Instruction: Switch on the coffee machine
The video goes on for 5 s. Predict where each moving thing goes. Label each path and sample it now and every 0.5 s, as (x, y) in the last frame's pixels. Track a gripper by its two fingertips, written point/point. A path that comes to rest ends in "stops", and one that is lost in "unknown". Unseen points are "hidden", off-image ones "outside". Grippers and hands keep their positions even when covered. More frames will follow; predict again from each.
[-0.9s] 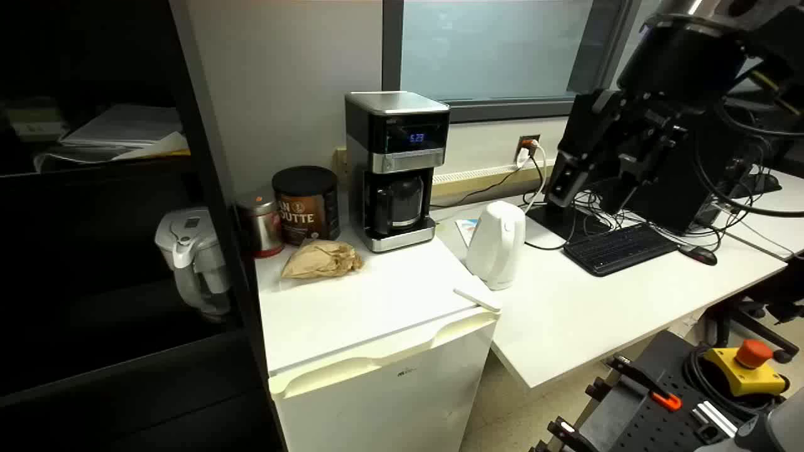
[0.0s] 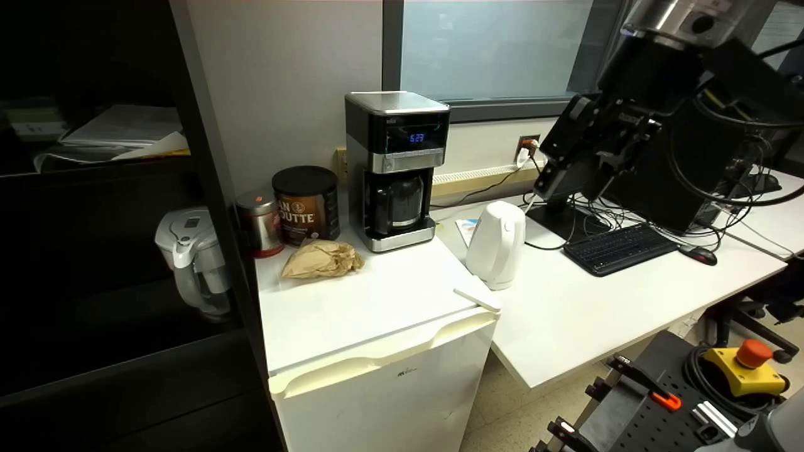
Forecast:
gripper: (585, 196)/(541, 194) (549, 177)/(511, 193) (508, 152)/(486, 176) (479, 135)/(476, 142) (459, 127)/(459, 128) (438, 128)/(437, 129) (418, 140)/(418, 141) (412, 162)/(412, 162) (396, 164)/(396, 164) stops

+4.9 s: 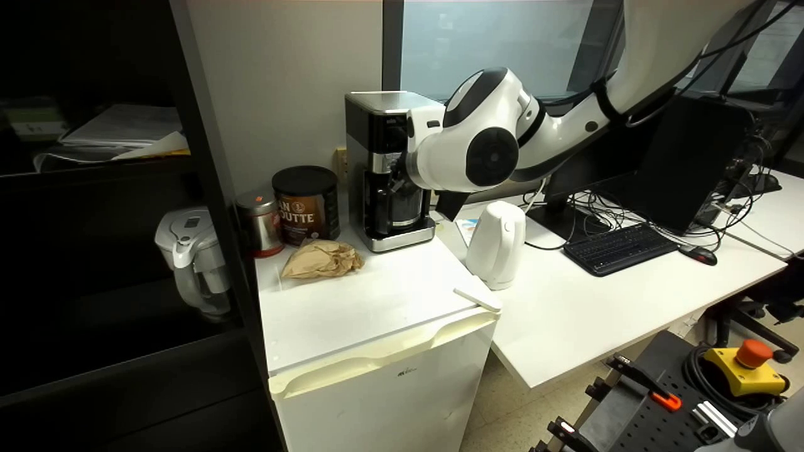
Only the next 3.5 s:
gripper: (393, 166)/(393, 166) (392, 168)/(391, 168) (389, 165)/(388, 165) (388, 167)/(388, 167) (388, 167)/(388, 167) (392, 159)/(392, 160) (408, 157)/(408, 158) (428, 158)/(428, 159)

